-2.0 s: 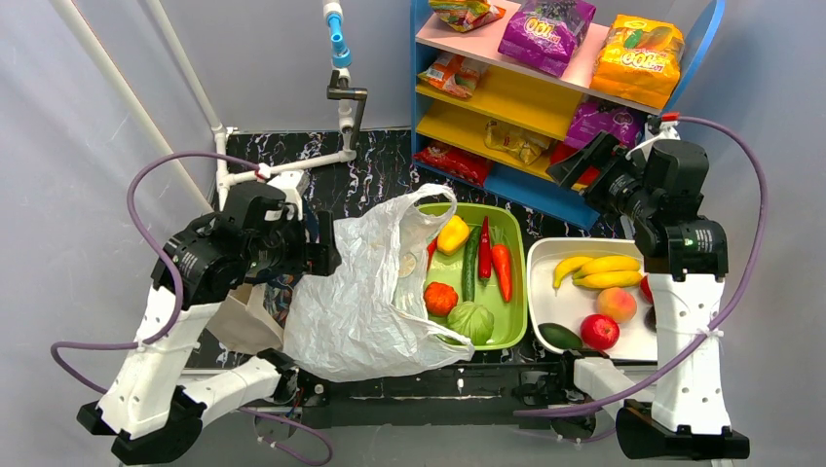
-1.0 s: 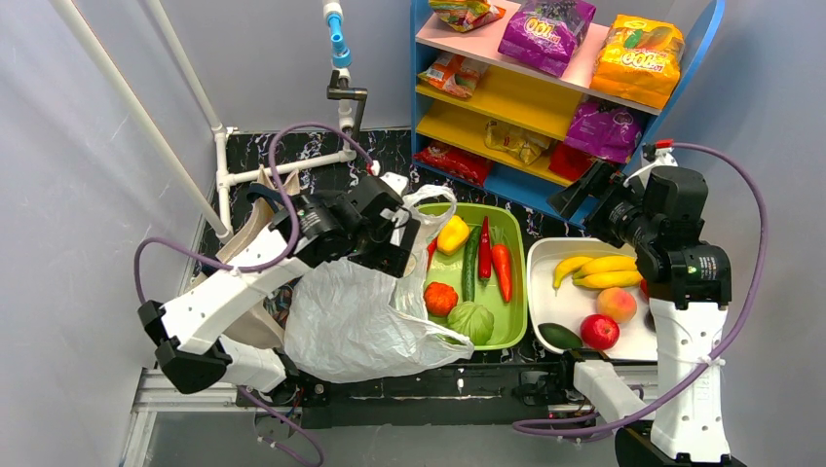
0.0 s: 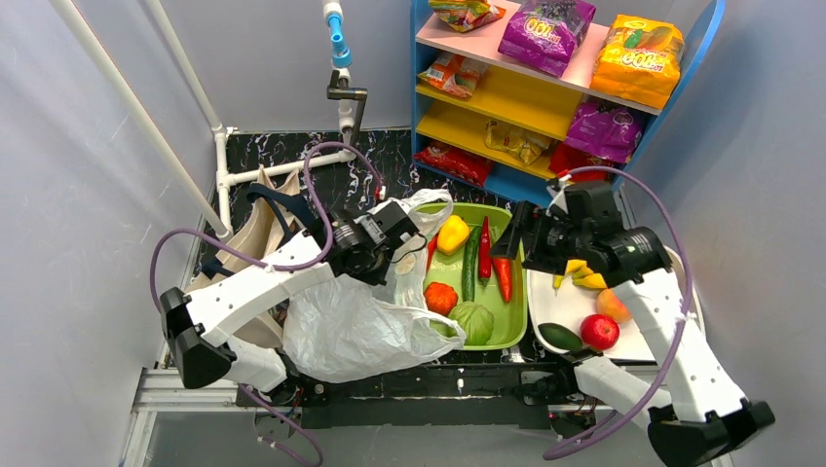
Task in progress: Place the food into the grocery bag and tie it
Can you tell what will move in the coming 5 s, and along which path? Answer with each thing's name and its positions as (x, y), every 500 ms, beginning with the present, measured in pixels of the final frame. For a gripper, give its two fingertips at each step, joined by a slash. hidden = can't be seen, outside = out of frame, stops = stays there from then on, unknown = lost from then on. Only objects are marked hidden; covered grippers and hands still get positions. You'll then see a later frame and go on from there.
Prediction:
green cucumber: (470, 264) (470, 264) (470, 264) (470, 264) (469, 264) (469, 264) (474, 247) (467, 232) (449, 245) (426, 268) (417, 265)
robot's left gripper: (372, 274)/(372, 274) (352, 276)/(352, 276) (346, 277)/(346, 277) (345, 278)/(345, 278) (342, 280)/(342, 280) (339, 279)/(339, 279) (342, 275)/(342, 275) (346, 268)/(346, 268) stops
robot's right gripper: (491, 251)/(523, 263) (478, 259)/(509, 269) (462, 256)/(484, 261) (461, 265)/(479, 268) (460, 271)/(476, 273) (463, 270)/(475, 271) (467, 235)/(480, 236) (453, 234)/(464, 234) (445, 276)/(451, 273) (419, 285)/(427, 281) (415, 279)/(424, 274)

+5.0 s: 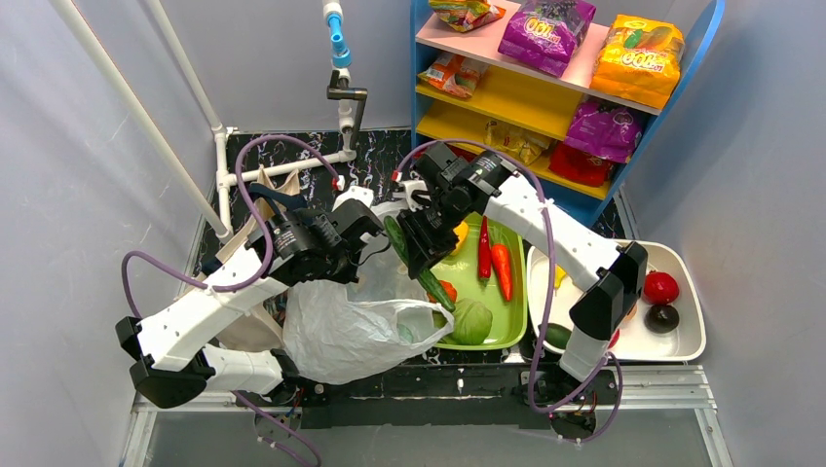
green cucumber: (417, 264) (390, 248) (376, 261) hidden hidden hidden (351, 285) stops
robot's left gripper: (346, 267)/(346, 267) (354, 265)/(354, 265) (355, 265)/(355, 265) (343, 274)/(343, 274) (340, 277)/(340, 277) (336, 277)/(336, 277) (335, 277)/(335, 277) (334, 277)/(334, 277) (331, 279)/(331, 279) stops
robot's right gripper: (411, 277)/(421, 272) (380, 260)/(391, 260) (361, 261)/(385, 261) (369, 257)/(395, 253) (415, 245)/(446, 233) (473, 220)/(508, 222) (473, 249)/(505, 251) (471, 257)/(498, 260) (471, 263)/(492, 266) (474, 272)/(490, 274) (481, 267)/(485, 268)

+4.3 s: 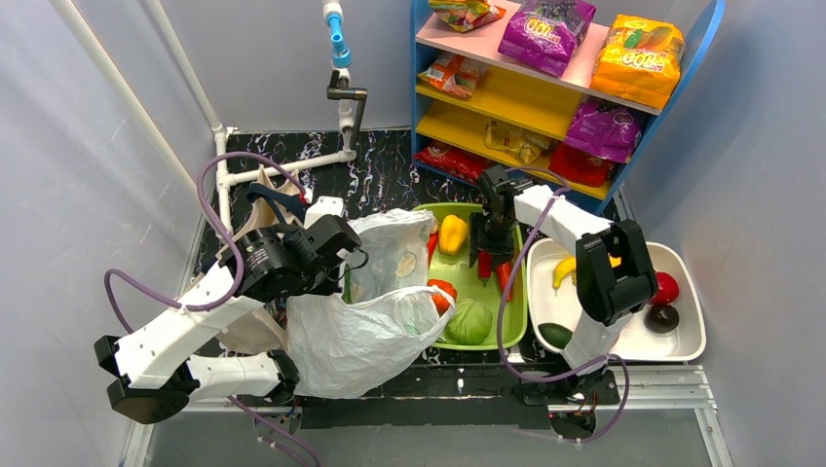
red chili pepper: (484, 252) (483, 241) (482, 231) (482, 221) (465, 238) (426, 274) (403, 271) (396, 263) (408, 275) (396, 292) (386, 296)
robot's right gripper: (472, 265)/(492, 268) (476, 272)/(487, 273) (480, 255)/(484, 255) (477, 239)/(483, 240) (461, 267)/(465, 266) (425, 305)/(430, 303) (405, 286)/(409, 285) (397, 278)/(402, 276) (426, 311)/(431, 309) (396, 310)/(400, 309) (375, 276)/(380, 277)

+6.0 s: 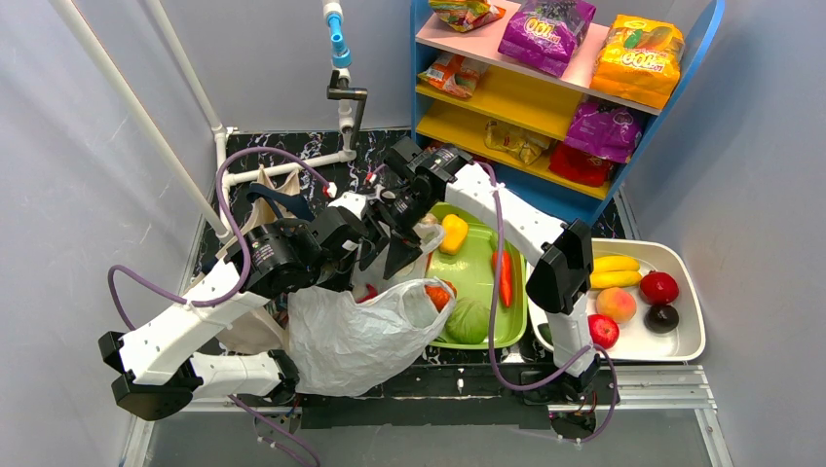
yellow banana: hidden hidden hidden (569, 268) (568, 268) (568, 268) (567, 267) (570, 257) (561, 240) (529, 221) (480, 221)
robot's right gripper: (360, 269)/(384, 278) (369, 264)/(394, 266) (449, 252)/(486, 249) (529, 264)/(571, 278) (545, 266)/(578, 286) (546, 269)/(570, 284) (550, 274)/(564, 284) (555, 280)/(557, 280) (556, 261)/(557, 262) (538, 241)/(538, 241) (490, 234)/(490, 234)

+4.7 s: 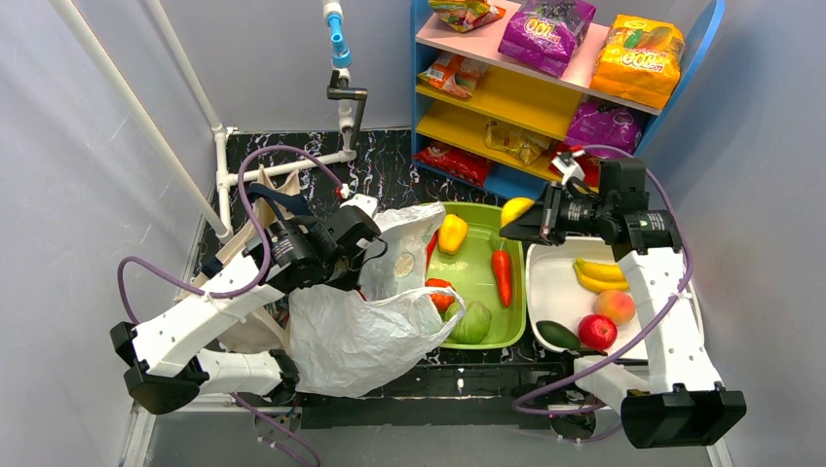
yellow banana: (515, 214) (462, 225) (411, 240) (379, 254) (367, 272) (356, 294) (346, 297) stops
robot's left gripper: (354, 276)/(354, 276) (354, 277)/(354, 277) (349, 278)/(349, 278) (336, 279)/(336, 279) (334, 281)/(334, 281) (334, 281)/(334, 281) (335, 282)/(335, 282) (341, 283)/(341, 283) stops
robot's right gripper: (501, 232)/(502, 232) (457, 246)/(457, 246) (402, 266)/(402, 266) (374, 265)/(374, 265) (382, 287)/(383, 287) (366, 301)/(381, 292) (378, 288)/(394, 277) (447, 292)/(475, 282) (517, 295)/(557, 300) (556, 277)/(595, 294) (591, 284)/(625, 307)

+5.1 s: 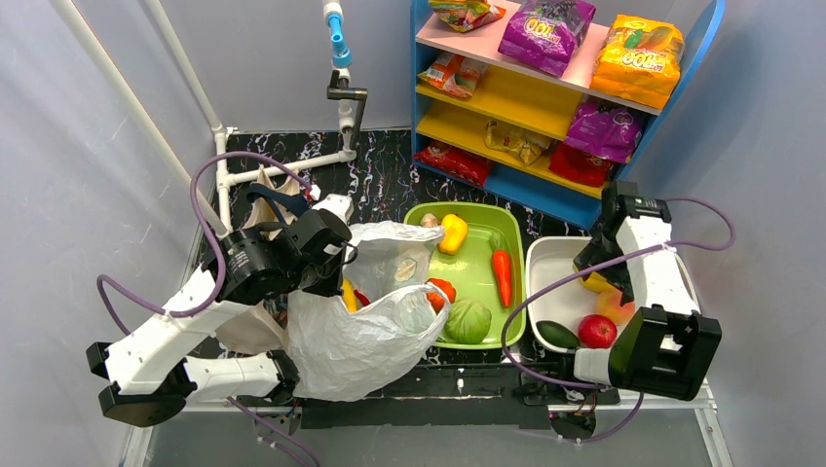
peach: (614, 307) (614, 307) (612, 306) (608, 303) (570, 261) (518, 234) (440, 244) (386, 253) (376, 252) hidden hidden
robot's left gripper: (341, 280)/(341, 280) (339, 281)/(339, 281) (335, 282)/(335, 282) (339, 281)/(339, 281) (352, 278)/(352, 278) (360, 277)/(360, 277) (361, 276)/(361, 276) (356, 276)/(356, 276) (341, 277)/(341, 277) (344, 273)/(344, 273) (347, 270)/(347, 270)
robot's right gripper: (589, 280)/(624, 303) (604, 282)/(635, 309) (600, 288)/(628, 317) (600, 288)/(620, 309) (590, 264)/(609, 288) (555, 228)/(575, 249) (487, 232)/(503, 241) (404, 244)/(423, 244) (370, 249)/(390, 246) (362, 260)/(386, 254) (352, 264)/(377, 257)

